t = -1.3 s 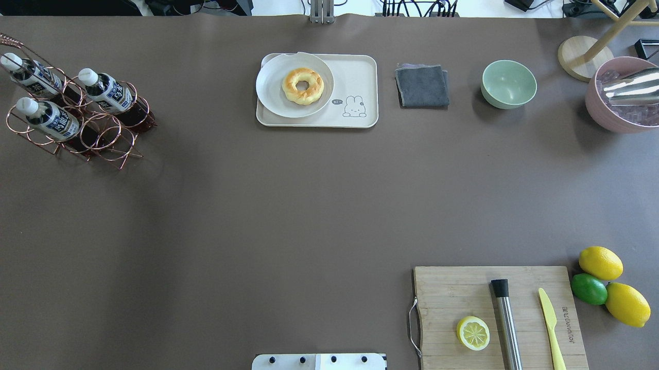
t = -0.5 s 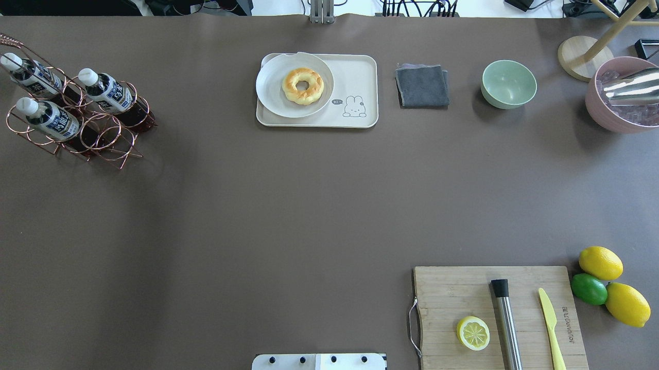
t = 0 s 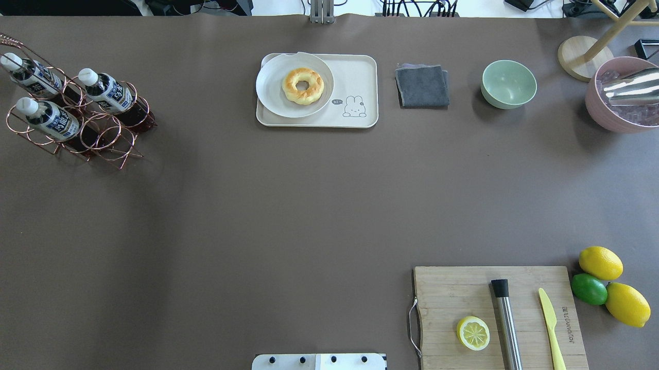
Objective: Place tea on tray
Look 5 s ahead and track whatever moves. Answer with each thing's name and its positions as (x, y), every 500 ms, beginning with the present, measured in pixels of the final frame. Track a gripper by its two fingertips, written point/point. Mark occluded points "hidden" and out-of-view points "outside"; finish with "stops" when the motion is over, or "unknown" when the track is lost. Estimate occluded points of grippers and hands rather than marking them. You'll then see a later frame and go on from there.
robot's left gripper: outside outside outside outside outside outside/(21, 109) (4, 100)/(40, 113) (16, 104)/(40, 112) (19, 104)/(39, 111) (25, 103)/(39, 107) outside/(9, 78)

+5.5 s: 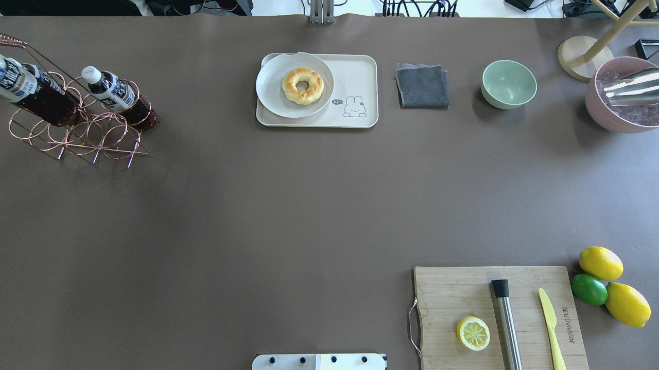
dark tea bottle with white cap: (34, 92) (40, 102) (84, 113) (209, 147) (307, 176) (313, 189) (319, 202) (321, 209) stops
robot's left gripper: outside outside (88, 89)/(109, 90) (247, 128)/(267, 127) (293, 152)/(311, 152) (302, 175)/(319, 176) (308, 185)/(325, 186) (299, 185)/(335, 187) (255, 165)/(306, 166) (180, 143)/(231, 149) (126, 138)/(177, 148)
robot's right gripper: outside outside outside outside outside outside outside outside outside (554, 145)/(588, 141) (430, 161)/(469, 160)

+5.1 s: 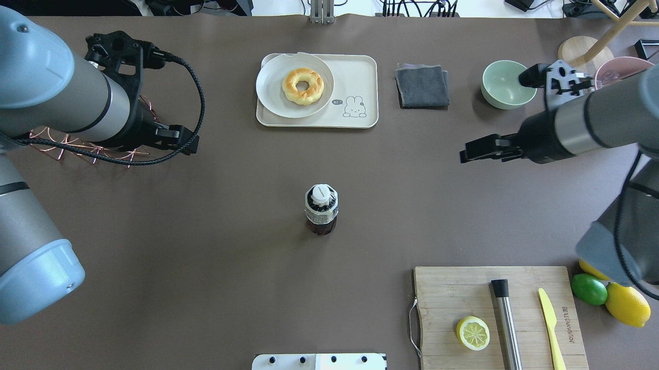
dark tea bottle with white cap: (321, 209) (321, 209) (321, 209) (321, 209) (321, 209) (320, 203) (318, 196) (318, 178) (326, 133) (355, 74) (357, 62)
robot's left gripper: (121, 138)/(172, 147) (92, 135)/(143, 147) (65, 140)/(113, 153) (64, 141)/(111, 153) (63, 140)/(111, 152) (62, 140)/(111, 152) (60, 142)/(108, 153) (51, 146)/(100, 158) (31, 152)/(82, 163) stops
robot's right gripper: (407, 162)/(448, 162) (333, 171)/(381, 174) (305, 183)/(353, 184) (300, 198)/(344, 197) (302, 200)/(339, 198) (302, 200)/(334, 199) (307, 188)/(324, 187) (311, 127)/(328, 126) (335, 59)/(351, 59) (353, 39)/(368, 39) (352, 38)/(366, 38)

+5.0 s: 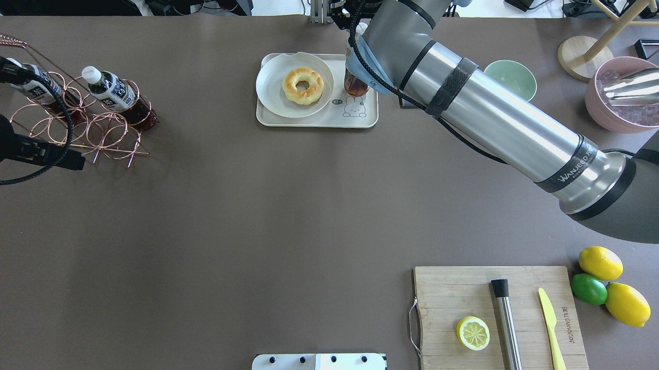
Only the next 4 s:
robot's left gripper: (29, 151)/(81, 163) (30, 152)/(81, 163) (29, 152)/(80, 163) (27, 150)/(79, 162) outside/(31, 138) outside outside outside outside
robot's right gripper: (352, 38)/(366, 38) (351, 40)/(365, 39) (348, 43)/(367, 42) (340, 36)/(377, 36) (418, 49)/(462, 46) (556, 78)/(598, 67) outside outside outside

